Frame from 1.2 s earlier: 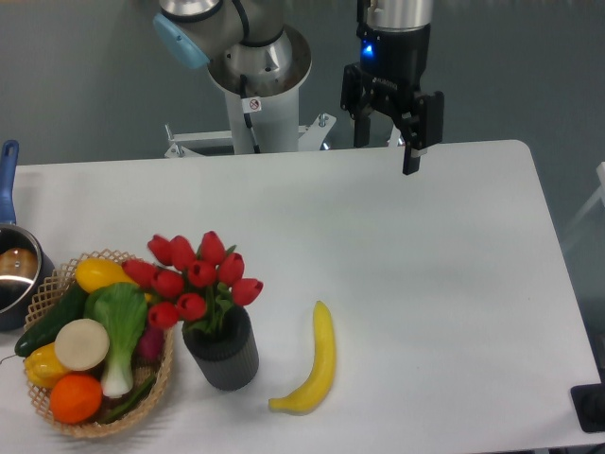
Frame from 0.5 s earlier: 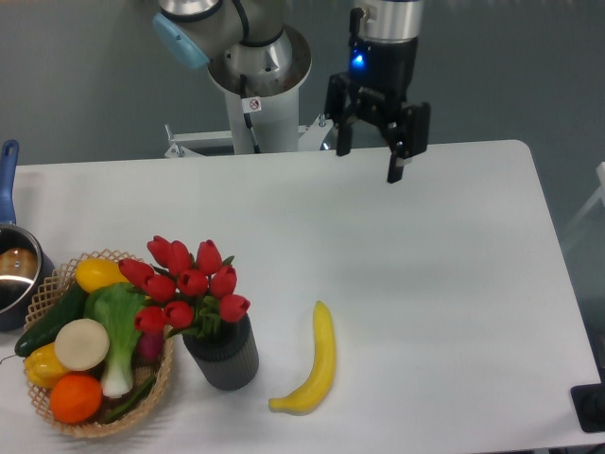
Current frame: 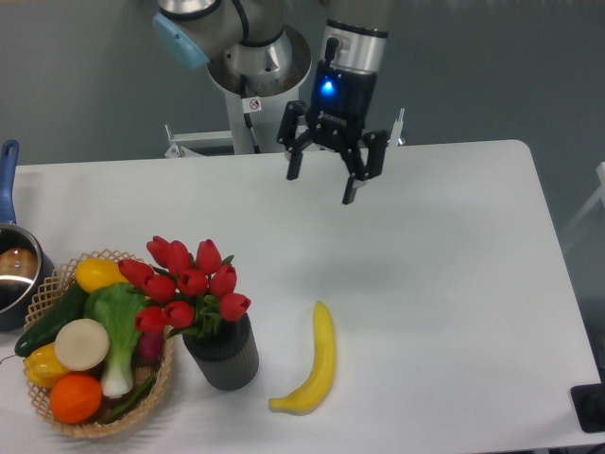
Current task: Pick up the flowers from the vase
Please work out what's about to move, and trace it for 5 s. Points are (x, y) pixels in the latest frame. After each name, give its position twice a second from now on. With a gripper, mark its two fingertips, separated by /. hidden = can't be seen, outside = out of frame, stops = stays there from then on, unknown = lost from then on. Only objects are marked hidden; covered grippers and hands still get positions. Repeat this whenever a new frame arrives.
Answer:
gripper: (348, 200)/(296, 179) (292, 216)/(243, 185) (282, 234)/(236, 199) (280, 250)/(235, 214) (264, 293)/(224, 251) (262, 301)/(224, 259) (245, 313)/(210, 270) (236, 324)/(203, 279) (215, 335)/(185, 288) (208, 336)/(181, 295) (202, 332)/(181, 299)

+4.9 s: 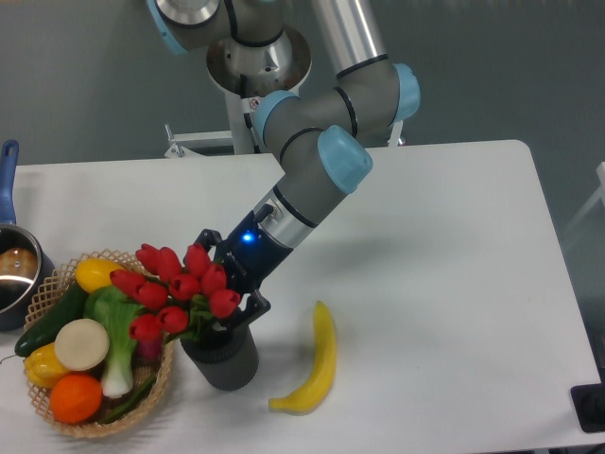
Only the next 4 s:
red tulip bouquet: (181, 299) (174, 298) (175, 297) (180, 287) (186, 273) (193, 246) (208, 217) (226, 192) (337, 196)
gripper: (204, 333)/(181, 298) (199, 329)/(181, 302) (199, 327)/(182, 302) (197, 323)/(178, 298) (204, 311)/(181, 285) (209, 285)/(182, 259) (212, 262)/(183, 235) (232, 241)/(198, 211) (347, 242)/(308, 218)

